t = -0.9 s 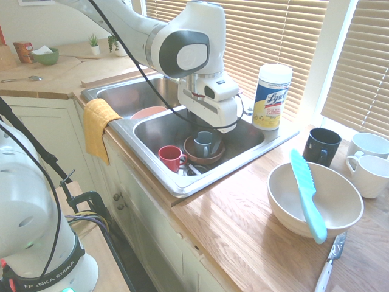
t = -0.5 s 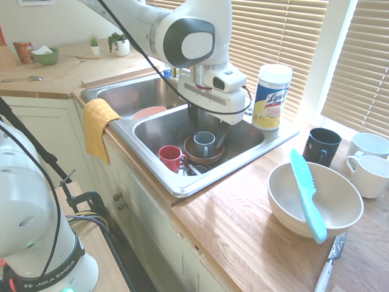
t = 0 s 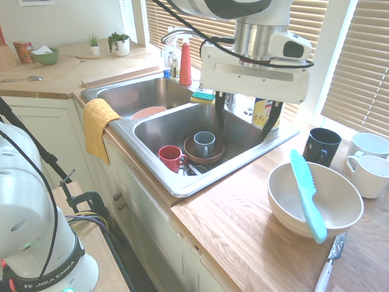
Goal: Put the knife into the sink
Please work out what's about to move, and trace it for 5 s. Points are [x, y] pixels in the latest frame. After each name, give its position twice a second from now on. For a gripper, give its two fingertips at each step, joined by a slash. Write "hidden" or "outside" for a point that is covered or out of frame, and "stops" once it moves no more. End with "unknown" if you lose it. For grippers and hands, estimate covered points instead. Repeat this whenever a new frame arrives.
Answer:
turquoise plastic knife: [308, 195] [308, 195] [308, 195] [307, 195] [303, 194] [301, 194] [289, 181] [256, 148] [223, 115] [208, 117] [205, 142]
gripper: [269, 138]/[233, 129] [314, 185]/[272, 174] [326, 202]/[285, 188] [325, 203]/[286, 189] [315, 202]/[294, 194] [310, 203]/[301, 200] [310, 202]/[303, 199] [311, 156]/[304, 153] [247, 104]/[243, 102] [208, 113]/[206, 111] [204, 139]/[202, 137]

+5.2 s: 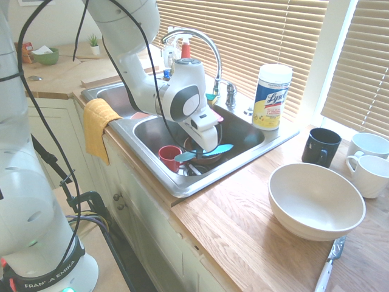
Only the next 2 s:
turquoise plastic knife: [204, 153] [201, 170] hidden hidden hidden
gripper: [204, 153]/[203, 150] [203, 169]/[201, 166] [200, 174]/[198, 172] [202, 174]/[199, 170] [210, 161]/[203, 153]

